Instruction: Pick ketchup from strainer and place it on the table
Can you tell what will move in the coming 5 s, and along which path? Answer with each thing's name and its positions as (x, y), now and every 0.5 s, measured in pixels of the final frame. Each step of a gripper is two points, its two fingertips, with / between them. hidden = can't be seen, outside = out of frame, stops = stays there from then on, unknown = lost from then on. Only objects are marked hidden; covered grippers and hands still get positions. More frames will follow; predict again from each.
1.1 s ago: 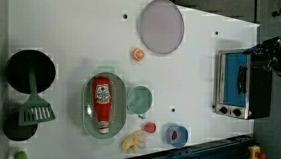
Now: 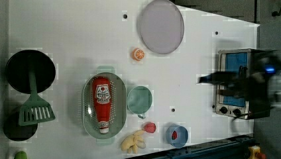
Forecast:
red plush ketchup bottle: (102, 102) (102, 102) (102, 102) (102, 102) (103, 101) (106, 102) (111, 108) (129, 110) (167, 94) (213, 68) (231, 70)
black robot gripper: (198, 80)/(221, 85) (140, 98)/(164, 103) (106, 106)/(127, 112) (100, 108)/(119, 112) (96, 103)/(113, 105) (97, 101)/(111, 103) (102, 106)/(115, 108) (120, 108)/(133, 110) (158, 92)/(172, 94) (205, 64)/(218, 65) (226, 64)/(237, 66)

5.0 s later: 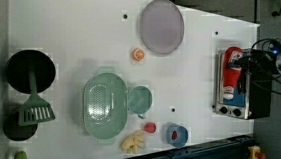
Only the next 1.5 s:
red plush ketchup bottle: (232, 70) (205, 76) (185, 82) (179, 87)
black robot gripper: (227, 65)/(238, 67) (200, 71)/(210, 73) (180, 78)/(190, 79) (179, 79)/(192, 84)

